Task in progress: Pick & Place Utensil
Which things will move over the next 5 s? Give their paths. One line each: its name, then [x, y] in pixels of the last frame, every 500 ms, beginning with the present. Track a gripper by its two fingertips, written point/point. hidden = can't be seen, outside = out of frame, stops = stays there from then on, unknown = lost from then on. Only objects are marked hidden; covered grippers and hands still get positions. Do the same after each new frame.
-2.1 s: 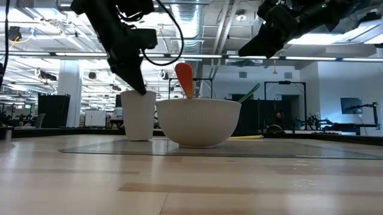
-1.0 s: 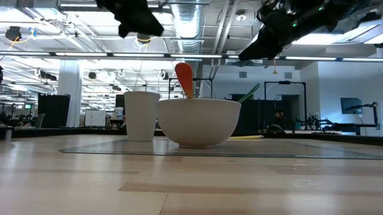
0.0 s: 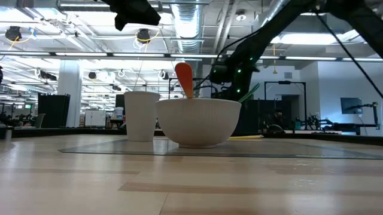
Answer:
yellow plastic utensil: [231, 137] [220, 103] [209, 68] [198, 33] [148, 8] [137, 47] [140, 71] [144, 96] stops
robot's left gripper: [159, 23]/[160, 19] [159, 23]/[160, 19] [158, 26]/[159, 22] [148, 30]/[149, 28] [121, 15]/[123, 12] [120, 15]/[121, 12] [120, 15]/[121, 12] [120, 17]/[121, 14] [120, 14]/[121, 11] [112, 11]/[110, 7] [108, 5]/[106, 0]
robot's right gripper: [229, 132]/[230, 131] [224, 142]/[225, 141] [221, 111]/[221, 111] [190, 25]/[190, 25] [149, 7]/[149, 7] [138, 46]/[138, 46] [137, 57]/[140, 59] [154, 24]/[158, 28] outside [279, 2]/[276, 7] [289, 36]/[285, 40]

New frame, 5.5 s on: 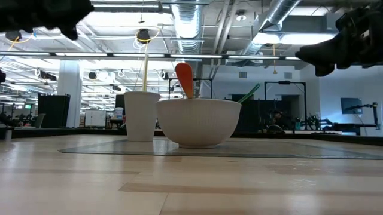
robot's left gripper: [93, 5]/[89, 0] [100, 29]/[97, 26] [105, 45]/[102, 42] [107, 54]/[104, 52] stops

